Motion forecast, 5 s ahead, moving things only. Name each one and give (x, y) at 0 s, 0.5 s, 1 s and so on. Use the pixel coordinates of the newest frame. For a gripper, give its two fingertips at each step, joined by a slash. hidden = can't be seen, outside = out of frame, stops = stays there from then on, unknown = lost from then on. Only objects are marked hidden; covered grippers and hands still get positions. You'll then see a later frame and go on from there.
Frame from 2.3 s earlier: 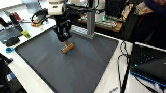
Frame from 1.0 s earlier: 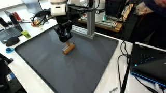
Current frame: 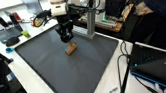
wooden hand roller: (71, 48) (66, 42) (62, 37) (63, 36) (65, 35) (68, 33) (68, 33) (67, 35) (67, 40) (68, 45) (69, 47)
gripper: (66, 39)/(70, 36) (60, 29)/(65, 27) (53, 24)/(60, 22) (55, 22)/(62, 21) (57, 19)/(63, 20) (63, 15)/(67, 17) (62, 15)/(65, 17) (62, 15)/(64, 17) (62, 24)/(64, 27) (63, 30)/(64, 33) (66, 33)/(66, 36)

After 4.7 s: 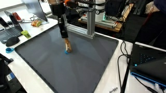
wooden hand roller: (68, 46) (69, 48) (70, 48) (69, 48) (69, 49) (68, 49) (67, 49) (66, 49) stops
gripper: (64, 32)/(64, 35) (66, 34)/(66, 37) (66, 35)/(66, 38) (66, 35)/(66, 39) (65, 36)/(65, 39) (64, 36)/(64, 39) (63, 36)/(63, 39) (62, 36)/(62, 40) stops

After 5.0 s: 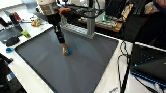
wooden hand roller: (65, 50) (68, 49) (75, 48) (74, 47) (70, 45) (66, 46) (65, 48) (67, 49) (68, 49) (68, 48) (69, 48)
gripper: (61, 37)/(62, 40) (63, 36)/(64, 40) (69, 36)/(71, 39) (68, 35)/(70, 39) (64, 32)/(66, 34) (59, 35)/(63, 36) (59, 37)/(64, 39) (62, 39)/(67, 40) (62, 39)/(67, 40) (62, 39)/(68, 39) (63, 38)/(68, 38)

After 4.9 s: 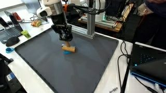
wooden hand roller: (68, 48) (69, 47) (69, 47) (69, 47) (69, 47) (68, 49) (67, 49) (67, 50) (66, 51) (66, 51) (67, 50)
gripper: (63, 38)/(68, 38) (63, 37)/(68, 38) (64, 37)/(69, 38) (63, 37)/(68, 38) (63, 38)/(68, 39) (62, 38)/(67, 39) (62, 39)/(66, 40) (61, 39)/(66, 41) (61, 40)/(66, 41) (60, 41)/(65, 43) (62, 40)/(67, 41)

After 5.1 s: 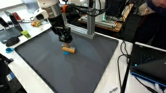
wooden hand roller: (68, 49) (72, 45) (73, 44) (70, 38) (68, 38) (68, 41) (67, 44) (67, 45) (67, 47) (66, 48) (67, 48)
gripper: (63, 39)/(67, 40) (66, 37)/(71, 38) (66, 36)/(71, 37) (63, 28)/(66, 30) (60, 19)/(61, 21) (64, 20)/(62, 23) (64, 28)/(61, 32) (65, 30)/(61, 33) (65, 34)/(62, 37) (64, 36)/(61, 39) (65, 36)/(62, 40)

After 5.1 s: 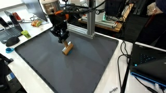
wooden hand roller: (67, 48) (68, 49) (69, 49) (68, 48) (67, 48) (66, 48) (64, 47) (61, 46) (62, 39) (64, 31) (66, 26)
gripper: (65, 36)/(62, 40) (66, 36)/(62, 40) (67, 37)/(63, 40) (66, 37)/(63, 40) (64, 36)/(61, 39) (64, 36)/(60, 39) (63, 36)/(59, 39) (59, 35)/(55, 38) (56, 32)/(53, 35) (56, 19)/(53, 21) (66, 6)/(67, 8)

